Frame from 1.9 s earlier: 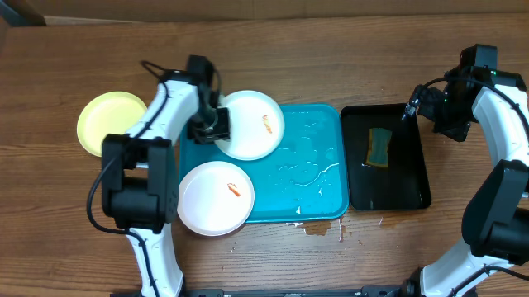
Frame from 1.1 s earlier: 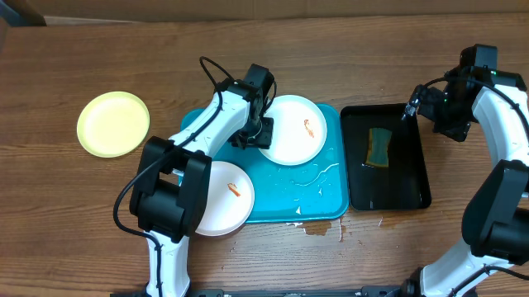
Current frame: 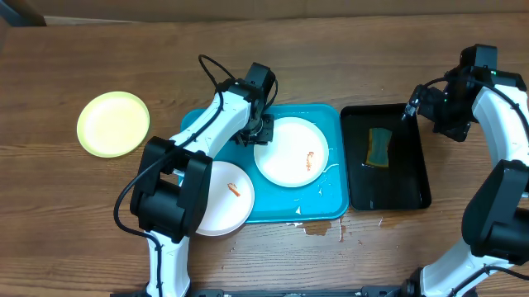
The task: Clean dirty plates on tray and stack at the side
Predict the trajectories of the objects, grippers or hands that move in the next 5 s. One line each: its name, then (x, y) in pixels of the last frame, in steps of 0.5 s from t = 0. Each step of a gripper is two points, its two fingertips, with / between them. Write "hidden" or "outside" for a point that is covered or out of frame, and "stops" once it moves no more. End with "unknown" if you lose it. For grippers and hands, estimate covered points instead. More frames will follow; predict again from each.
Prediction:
white plate with sauce smear: (291, 152) (293, 148) (294, 147) (296, 146) stops
green and yellow sponge: (379, 148) (379, 148) (379, 148) (379, 148) (379, 148) (373, 151) (380, 152) (382, 154) (383, 157) (389, 155) (395, 159)
robot's left gripper: (251, 139)/(262, 140) (255, 141)/(256, 141) (255, 146)/(265, 146) (262, 141)/(263, 141) (261, 141)/(263, 141) (261, 141)/(263, 142) (261, 141)/(263, 142) (261, 141)/(264, 142) (256, 139)/(270, 140) (263, 138)/(263, 138) (262, 141)/(262, 141)
robot's right gripper: (405, 112)/(440, 131) (405, 112)/(439, 131) (405, 112)/(439, 131) (399, 129)/(414, 139) (370, 151)/(398, 159) (378, 163)/(383, 164) (367, 141)/(396, 148) (380, 139)/(385, 140) (376, 151)/(393, 155) (390, 154)/(390, 154) (401, 153)/(401, 153)

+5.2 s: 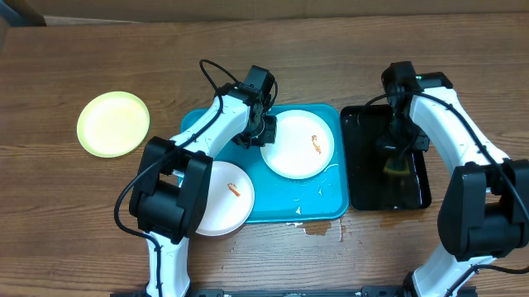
green and yellow sponge: (397, 162) (395, 160) (361, 130) (334, 141) (329, 145) (329, 147) (331, 153) (319, 155) (323, 143) (365, 132) (386, 146)
robot's left gripper: (262, 141)/(262, 141) (262, 141)/(262, 141) (262, 141)/(262, 141) (262, 141)/(262, 141) (262, 141)/(262, 141) (267, 142)/(267, 142) (269, 144)/(269, 144) (268, 143)/(268, 143) (268, 143)/(268, 143) (268, 143)/(269, 143) (263, 143)/(274, 143)
robot's right gripper: (401, 152)/(401, 152) (397, 151)/(397, 151) (359, 119)/(359, 119) (332, 127)/(332, 127) (332, 135)/(332, 135) (327, 132)/(327, 132) (333, 145)/(333, 145) (318, 149)/(318, 149) (309, 129)/(309, 129) (379, 121)/(379, 121) (374, 138)/(401, 145)

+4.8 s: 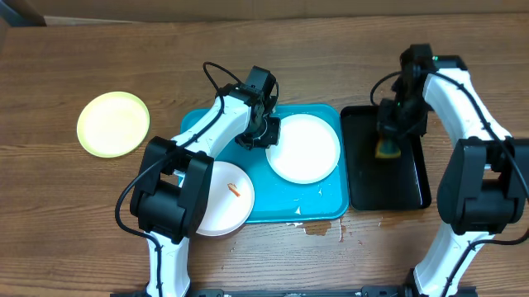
white plate with sauce smear: (303, 148) (303, 148) (299, 132) (296, 116) (323, 103) (372, 124) (395, 131) (398, 126) (376, 133) (271, 96) (153, 106)
robot's left gripper: (267, 143)/(269, 143) (259, 143)/(277, 143) (268, 144)/(280, 145) (263, 132)/(263, 132) (275, 88)/(275, 88) (340, 105)/(340, 106) (379, 116)/(380, 116) (378, 109)/(378, 109) (350, 108)/(350, 108) (226, 89)/(226, 89) (94, 122)/(94, 122)
robot's right gripper: (385, 137)/(388, 138) (389, 119)/(424, 132) (438, 102)/(473, 124) stops

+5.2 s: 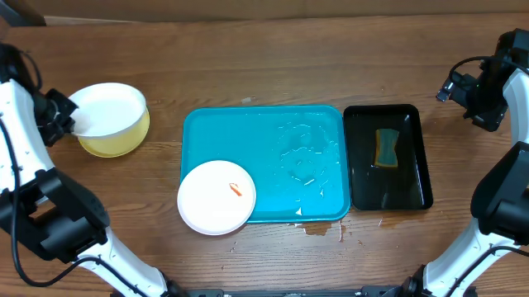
white plate with sauce smear: (106, 110) (108, 116) (111, 122) stops
pinkish white plate with sauce smear: (216, 198) (216, 198) (216, 198) (216, 198) (216, 198) (216, 198) (216, 198) (216, 198) (216, 198) (225, 205) (240, 192)
robot's left gripper: (73, 131)/(73, 131) (55, 143)/(77, 116) (98, 151)/(128, 124) (165, 180)/(195, 169) (167, 193)/(212, 180) (180, 230)/(212, 211) (187, 241)/(208, 225) (193, 237)/(204, 228) (195, 240)/(203, 233) (196, 242)/(203, 237) (203, 222)/(203, 222)

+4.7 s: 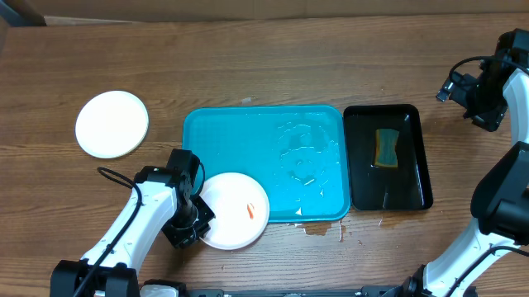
pinkish white plate with sauce smear: (231, 210) (246, 179) (260, 155) (265, 158) (265, 158) (265, 158) (268, 153) (271, 148) stops
robot's left gripper: (198, 240)/(201, 238) (205, 191)/(206, 191) (227, 171)/(233, 168) (209, 143)/(239, 136) (212, 147)/(237, 143) (226, 151)/(240, 150) (232, 152)/(235, 151) (236, 149)/(238, 149) stops
robot's right gripper: (439, 100)/(473, 122) (439, 100)/(473, 122) (439, 100)/(473, 122) (439, 100)/(473, 122) (439, 100)/(473, 122) (439, 100)/(473, 122) (439, 100)/(473, 122) (433, 117)/(464, 138) (404, 140)/(433, 153) (380, 142)/(406, 147) (384, 159)/(389, 161)

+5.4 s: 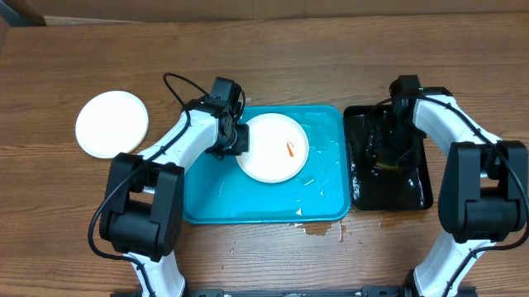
green and yellow sponge: (387, 150) (386, 150) (386, 150) (387, 150) (387, 151) (387, 153) (385, 155) (382, 157) (382, 159) (393, 158) (400, 156)
robot's right gripper: (372, 158)/(399, 165) (372, 156)/(400, 163) (370, 143)/(400, 149) (367, 135)/(402, 142) (379, 150)/(394, 153) (387, 154)/(387, 154) (385, 154)/(385, 154) (391, 151)/(392, 151) (383, 154)/(383, 154) (394, 151)/(394, 151) (408, 147)/(408, 147)

